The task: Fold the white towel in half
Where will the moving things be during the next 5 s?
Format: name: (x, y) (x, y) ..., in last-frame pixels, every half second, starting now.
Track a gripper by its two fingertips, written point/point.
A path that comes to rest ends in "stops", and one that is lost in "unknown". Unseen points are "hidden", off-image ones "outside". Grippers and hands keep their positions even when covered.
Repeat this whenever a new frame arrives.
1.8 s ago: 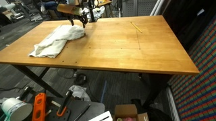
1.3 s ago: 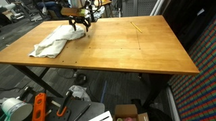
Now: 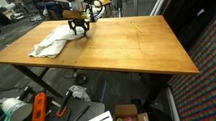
white towel: (56, 40) (56, 40) (55, 41) (55, 40) (55, 39) (54, 40) (53, 40) (50, 39) (49, 39) (48, 37) (47, 36)
gripper: (85, 35)/(76, 35) (82, 36)/(79, 35) (79, 33)/(77, 33) (71, 22)/(69, 22) (60, 21)/(58, 21) (51, 23)/(49, 24) (42, 24)/(40, 24) (33, 22)/(32, 22) (33, 20)/(32, 20) (35, 18)/(33, 18) (41, 11)/(41, 11)

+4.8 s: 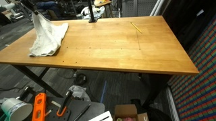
white towel: (47, 36) (49, 37) (50, 38) (50, 40) stops
gripper: (37, 14)/(36, 13) (50, 12)/(49, 12) (54, 20)/(53, 19) (46, 27)/(45, 27) (40, 33)/(38, 33) (43, 23)/(36, 23) (56, 16)/(49, 18) (62, 23)/(57, 24) (66, 24)/(61, 25) (68, 25)/(64, 25) (70, 24)/(66, 24)

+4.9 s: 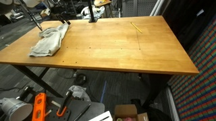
white towel: (49, 41) (49, 41) (50, 40) (51, 40) (52, 40) stops
gripper: (70, 24)/(66, 24) (71, 26)/(67, 27) (73, 25)/(69, 26) (75, 26)/(72, 26) (76, 26)/(73, 26) (80, 26)/(78, 25) (81, 26)/(79, 25) (79, 22)/(76, 21) (76, 11)/(73, 9) (74, 10)/(69, 7) (67, 7)/(59, 6)

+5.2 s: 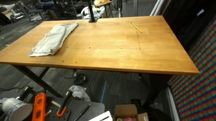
gripper: (66, 8)/(57, 8) (70, 6)/(60, 7) (73, 6)/(62, 7) (71, 6)/(62, 5) (74, 5)/(66, 5) (83, 3)/(75, 5) (85, 4)/(75, 7) (81, 0)/(71, 3) stops

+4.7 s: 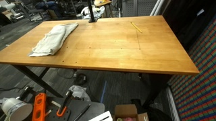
gripper: outside/(70, 2) outside/(70, 2) (79, 0)/(69, 3) (69, 3)/(59, 5) (64, 13)/(55, 15) (64, 22)/(55, 22) (68, 24)/(59, 24) (69, 26)/(59, 24) (69, 28)/(60, 27) (72, 28)/(63, 27) (74, 28)/(64, 27)

